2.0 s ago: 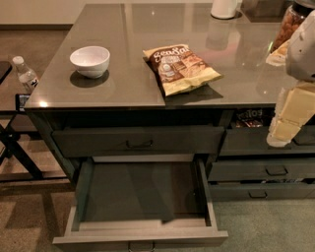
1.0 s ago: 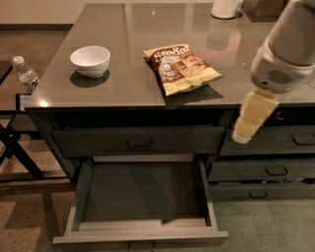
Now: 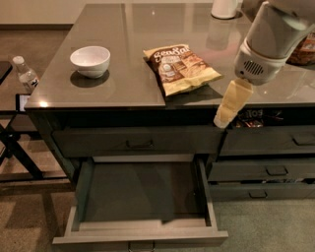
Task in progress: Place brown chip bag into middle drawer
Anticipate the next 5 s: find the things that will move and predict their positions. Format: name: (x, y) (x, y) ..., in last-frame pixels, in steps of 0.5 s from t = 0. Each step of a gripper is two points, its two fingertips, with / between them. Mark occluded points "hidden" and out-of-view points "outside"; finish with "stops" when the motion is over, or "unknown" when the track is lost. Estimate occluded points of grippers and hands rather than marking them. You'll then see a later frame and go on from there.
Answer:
robot gripper: (220, 124)/(261, 80) (204, 103)/(246, 65) (195, 92)/(239, 59) (189, 85)/(235, 57) (183, 79)/(231, 56) (180, 75)/(229, 53) (177, 72)/(226, 51) (171, 68)/(219, 47) (168, 67)/(217, 48) (163, 70)/(210, 50) (160, 73)/(205, 53)

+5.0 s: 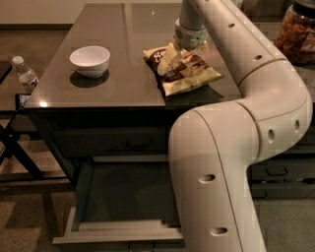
brown chip bag: (181, 69) (180, 70) (180, 69) (180, 68) (180, 67) (180, 67) (182, 64) (190, 66) (192, 69) (196, 74) (202, 82)
robot gripper: (160, 73)/(205, 53) (160, 78)/(202, 59) (163, 79)/(195, 62) (166, 78)/(186, 66) (166, 78)/(183, 68) (167, 77)/(183, 67) (170, 73)/(185, 65) (179, 74)/(193, 67) (180, 77)/(195, 69) (183, 82)/(198, 74) (188, 90)/(204, 82)

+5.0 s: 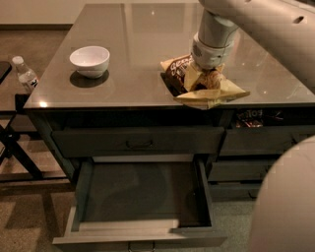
brown chip bag: (202, 82) (213, 92) (220, 107) (220, 114) (222, 128) (225, 148) (228, 167) (218, 182) (210, 192) (201, 199) (189, 204)
robot gripper: (188, 90)/(204, 82) (197, 100)/(213, 91) (203, 116)/(220, 107) (203, 122)/(220, 112) (206, 135)/(222, 127) (211, 153)/(226, 145) (217, 171)/(230, 164) (207, 187)/(221, 179) (200, 196)/(214, 188) (192, 203)/(205, 196) (180, 207)/(193, 201)

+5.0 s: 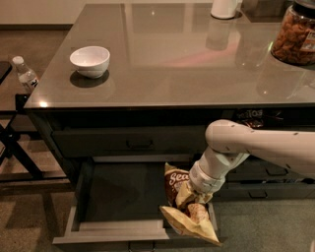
brown chip bag: (189, 204) (184, 205) (171, 205) (169, 206) (166, 203) (162, 199) (156, 199) (152, 197) (148, 194) (147, 194) (146, 192)
robot gripper: (180, 207)/(193, 201) (176, 207)/(189, 202) (164, 208)/(176, 202) (162, 209)/(174, 203) (160, 205)/(172, 201) (157, 202)/(168, 199) (151, 203)/(163, 199) (147, 201)/(158, 197) (144, 199)/(155, 195) (142, 197)/(153, 194) (141, 195)/(152, 192)

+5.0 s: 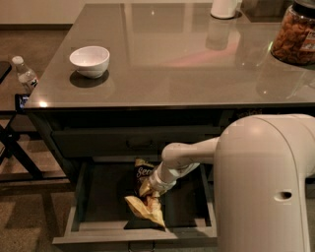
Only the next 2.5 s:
robot gripper: (141, 195)/(152, 192) (141, 195)/(152, 192) (142, 194)/(152, 192) (142, 194)/(152, 191) (140, 194)/(157, 192) (139, 193)/(161, 193)

